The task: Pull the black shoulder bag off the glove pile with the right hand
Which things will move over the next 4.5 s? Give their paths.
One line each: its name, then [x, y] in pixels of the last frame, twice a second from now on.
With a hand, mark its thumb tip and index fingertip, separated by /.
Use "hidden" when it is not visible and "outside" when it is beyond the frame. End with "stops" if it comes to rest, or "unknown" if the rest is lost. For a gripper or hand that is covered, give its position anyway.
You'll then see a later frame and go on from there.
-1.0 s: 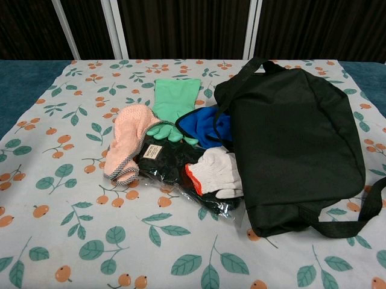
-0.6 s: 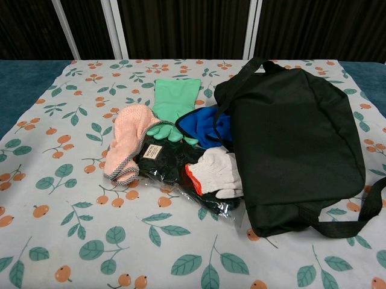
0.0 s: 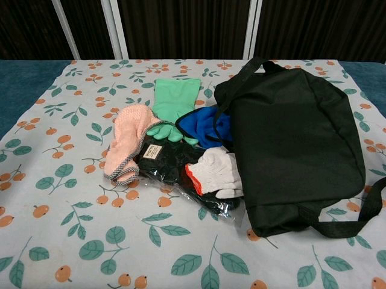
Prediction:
black shoulder bag: [293, 149] [293, 149] [293, 149] [293, 149] [292, 149] [288, 148] [282, 145] [280, 143] [292, 117] [329, 73]
right robot hand: outside outside [385, 196]/[362, 106] [361, 230]/[323, 140] [338, 238]/[305, 157] [318, 230]/[284, 153] [306, 218]/[275, 154] [297, 200]/[274, 165] [326, 152]/[303, 117] outside

